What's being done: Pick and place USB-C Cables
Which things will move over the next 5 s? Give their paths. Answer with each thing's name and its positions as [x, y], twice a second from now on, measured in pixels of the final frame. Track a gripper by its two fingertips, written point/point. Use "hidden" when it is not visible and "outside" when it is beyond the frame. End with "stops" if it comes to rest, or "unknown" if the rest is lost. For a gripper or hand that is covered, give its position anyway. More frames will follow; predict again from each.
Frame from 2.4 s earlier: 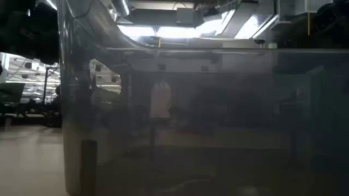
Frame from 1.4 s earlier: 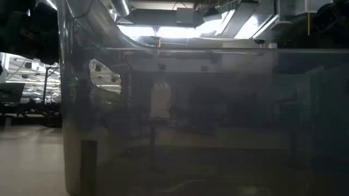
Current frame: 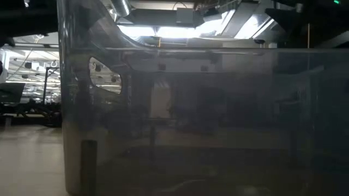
white bundled cable: hidden hidden hidden hidden hidden hidden hidden hidden hidden [279, 33] [227, 24]
right gripper: [265, 11]/[272, 1] [236, 45]/[245, 40] [206, 79]/[218, 78] [177, 113]/[192, 117] [179, 126]/[191, 127] [180, 128]/[188, 128] [170, 85]/[178, 86] [212, 49]/[219, 50] [241, 37]/[248, 36] [270, 25]/[278, 22] [225, 15]/[238, 13]

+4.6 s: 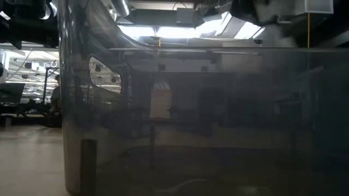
white bundled cable: [279, 33] [227, 24] [222, 23] [207, 22] [219, 101] [255, 137] stops
right gripper: [275, 23]/[284, 20] [226, 15]/[238, 13] [222, 15]/[237, 15] [212, 17]/[228, 19] [201, 15]/[233, 29] [188, 38]/[236, 21] [191, 62]/[221, 55] [193, 86]/[210, 86] [189, 108]/[209, 108] [186, 124]/[203, 124] [188, 113]/[199, 113]

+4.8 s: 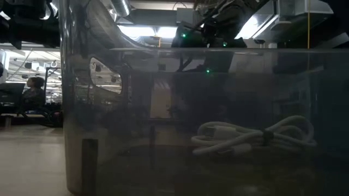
white bundled cable: [255, 137] [255, 137] [255, 137] [254, 139] [253, 142] [254, 142] [255, 142] stops
black bundled cable: hidden hidden hidden hidden [187, 88] [190, 87] [215, 103] [257, 118] [274, 121] stops
right gripper: [188, 128]/[199, 128] [188, 89]/[198, 90] [188, 54]/[197, 58] [186, 38]/[193, 52] [184, 23]/[189, 47] [173, 26]/[219, 46] [210, 67]/[253, 74] [212, 60]/[255, 55] [210, 48]/[237, 45] [238, 51]/[247, 50] [248, 47]/[256, 47]

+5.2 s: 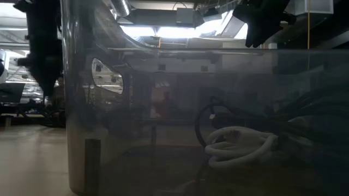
thick black bundled cable: hidden hidden hidden hidden hidden hidden hidden hidden hidden [155, 115] [178, 125]
left gripper: [46, 97]/[52, 96] [96, 109]/[108, 107] [114, 112]/[128, 109] [124, 112]/[139, 109] [125, 121]/[141, 119] [126, 129]/[142, 128] [129, 128]/[141, 127] [132, 122]/[143, 121] [135, 115]/[144, 114] [141, 103]/[148, 102] [149, 81]/[157, 81]
right gripper: [248, 47]/[255, 47] [248, 47]/[255, 47] [248, 51]/[256, 51] [249, 55]/[256, 55] [250, 57]/[257, 57] [251, 58]/[258, 58] [252, 60]/[258, 60] [252, 60]/[258, 60] [252, 60]/[258, 60] [256, 60]/[262, 60] [265, 61]/[272, 61]

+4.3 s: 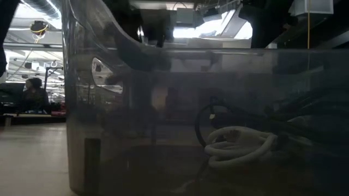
thick black bundled cable: [146, 112] [169, 121] [192, 131] [215, 140] stops
black bundled cable: hidden hidden hidden hidden hidden hidden [146, 88] [162, 32] [186, 43] [214, 79] [226, 87]
left gripper: [137, 112]/[145, 111] [146, 90]/[153, 89] [154, 68]/[162, 68] [162, 46]/[170, 46] [130, 92]/[142, 92] [120, 121]/[132, 120] [131, 97]/[139, 96] [154, 34]/[164, 33] [175, 41]/[188, 41] [165, 44]/[187, 45] [144, 55]/[167, 55]
right gripper: [252, 60]/[258, 60] [261, 61]/[268, 61] [270, 62]/[277, 62] [279, 63]/[287, 63] [284, 64]/[291, 64] [286, 61]/[294, 61] [284, 60]/[291, 60] [285, 60]/[292, 60] [288, 60]/[296, 60] [291, 59]/[299, 59] outside

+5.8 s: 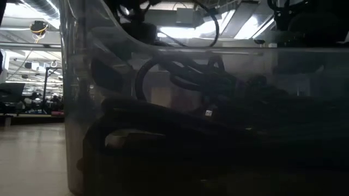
light grey bundled cable: hidden hidden hidden hidden hidden hidden hidden [159, 5] [195, 3] [240, 70] [267, 110]
left gripper: [117, 117]/[131, 115] [112, 112]/[125, 110] [133, 72]/[142, 71] [154, 33]/[158, 32] [120, 70]/[126, 73] [113, 124]/[124, 122] [130, 75]/[139, 72] [147, 25]/[154, 22] [168, 36]/[176, 32] [151, 34]/[158, 31] [141, 32]/[147, 31]

